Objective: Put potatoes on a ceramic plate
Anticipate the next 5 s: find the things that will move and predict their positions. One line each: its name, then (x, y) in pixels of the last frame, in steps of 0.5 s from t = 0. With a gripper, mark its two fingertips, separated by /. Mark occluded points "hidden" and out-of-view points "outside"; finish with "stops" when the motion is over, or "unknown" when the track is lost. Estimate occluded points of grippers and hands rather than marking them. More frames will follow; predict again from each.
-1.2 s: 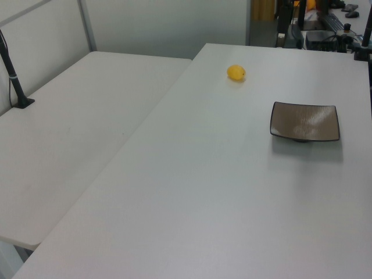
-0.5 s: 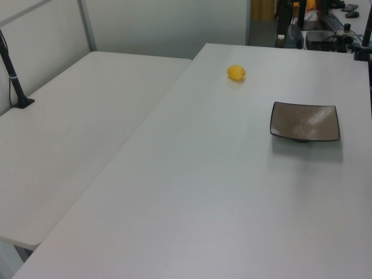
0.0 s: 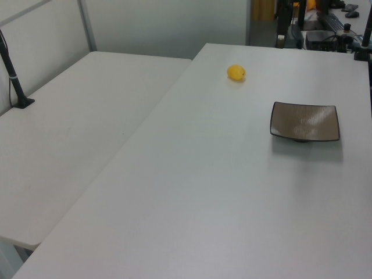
yellow potato: (236, 73) (236, 73) (236, 73) (236, 73) (236, 73) (236, 73) (236, 73) (235, 73) (235, 73) (236, 66) (244, 57)
gripper: (282, 41)/(280, 49) (281, 34)/(277, 41) (270, 19)/(258, 25) (252, 23)/(236, 27) (245, 35)/(228, 40) (245, 50)/(229, 56) (242, 64)/(226, 69) (243, 67)/(227, 73) (242, 72)/(228, 77) (240, 71)/(230, 74) (247, 54)/(237, 59)

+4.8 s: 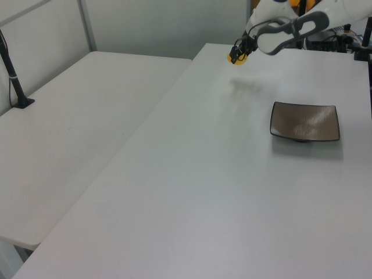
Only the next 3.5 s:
yellow potato: (237, 57) (257, 56) (277, 71) (296, 96) (303, 116) (309, 122) (305, 123) (303, 124)
gripper: (243, 58)/(233, 63) (261, 50)/(253, 57) (279, 69)/(276, 77) (301, 94)/(302, 102) (304, 112)/(307, 121) (303, 108)/(306, 121) (289, 74)/(286, 87) (293, 36)/(286, 47)

